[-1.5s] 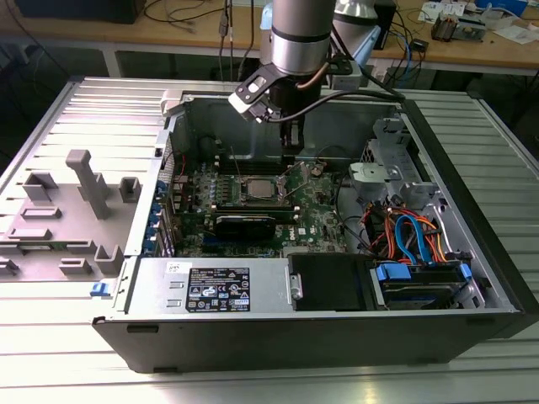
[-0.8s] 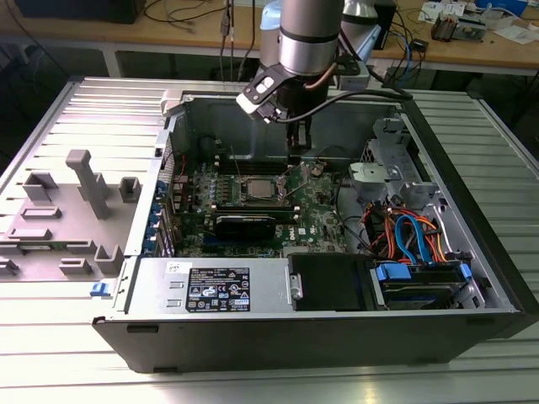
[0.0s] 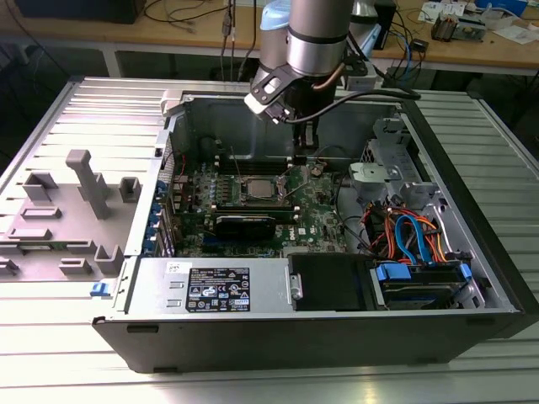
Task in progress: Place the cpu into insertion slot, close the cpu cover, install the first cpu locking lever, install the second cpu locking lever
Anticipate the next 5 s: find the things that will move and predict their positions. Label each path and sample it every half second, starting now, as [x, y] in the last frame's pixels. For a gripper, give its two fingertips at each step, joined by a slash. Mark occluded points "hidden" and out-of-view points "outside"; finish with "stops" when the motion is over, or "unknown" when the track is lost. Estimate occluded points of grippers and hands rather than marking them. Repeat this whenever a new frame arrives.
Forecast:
gripper: [299, 163]/[299, 163] [310, 164]/[309, 164] [314, 167]/[314, 166] [318, 167]/[318, 167] [321, 168]/[321, 168] [321, 168]/[321, 168] [321, 168]/[321, 168] [321, 169]/[321, 169] [319, 173]/[319, 173] stops

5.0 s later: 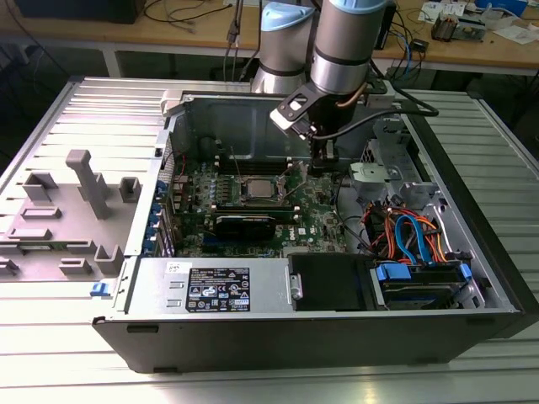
metal CPU socket cover: [292, 179] [291, 179] [290, 178] [289, 177] [288, 177] [287, 176] [286, 176] [285, 176] stops
gripper: [314, 173]/[314, 173] [312, 172]/[312, 172] [306, 172]/[306, 171] [306, 172]/[306, 171] [305, 172]/[305, 171] [304, 172]/[304, 171] [301, 172]/[301, 171] [299, 171]/[299, 171] [295, 171]/[295, 171] stops

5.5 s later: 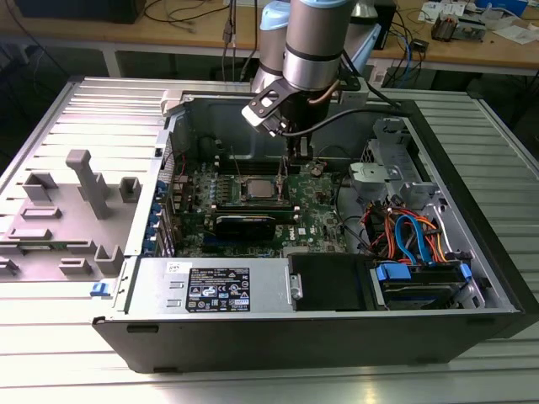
metal CPU socket cover: [281, 174] [274, 175] [265, 184] [261, 188] stops
gripper: [292, 171]/[292, 171] [289, 172]/[289, 171] [288, 172]/[288, 171] [288, 172]/[288, 171] [284, 172]/[284, 171] [278, 172]/[278, 171] [276, 172]/[276, 172] [275, 172]/[275, 172] [275, 172]/[275, 172] [273, 172]/[273, 172] [268, 174]/[268, 174]

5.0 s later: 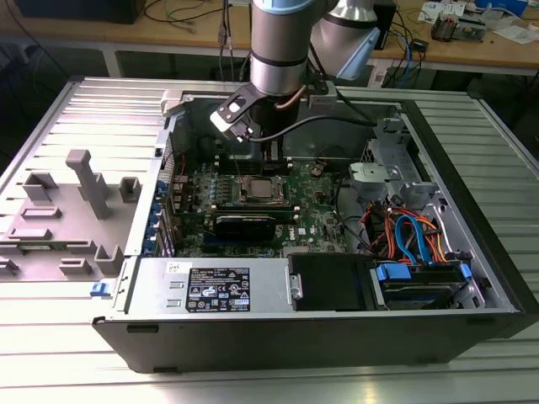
gripper: [268, 174]/[268, 174] [260, 178]/[260, 178] [251, 183]/[251, 182] [250, 186]/[250, 186] [249, 187]/[249, 187] [249, 188]/[249, 187] [249, 186]/[249, 186] [258, 186]/[258, 185] [262, 186]/[262, 185] stops

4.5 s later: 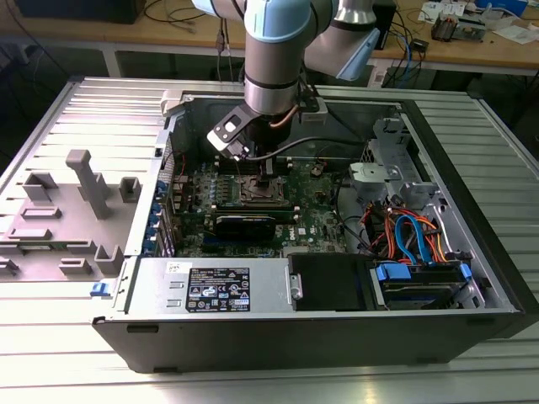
gripper: [262, 185]/[262, 185] [262, 185]/[262, 184] [262, 183]/[262, 183] [263, 179]/[263, 179] [263, 176]/[263, 176] [263, 172]/[263, 172] [263, 169]/[263, 168] stops

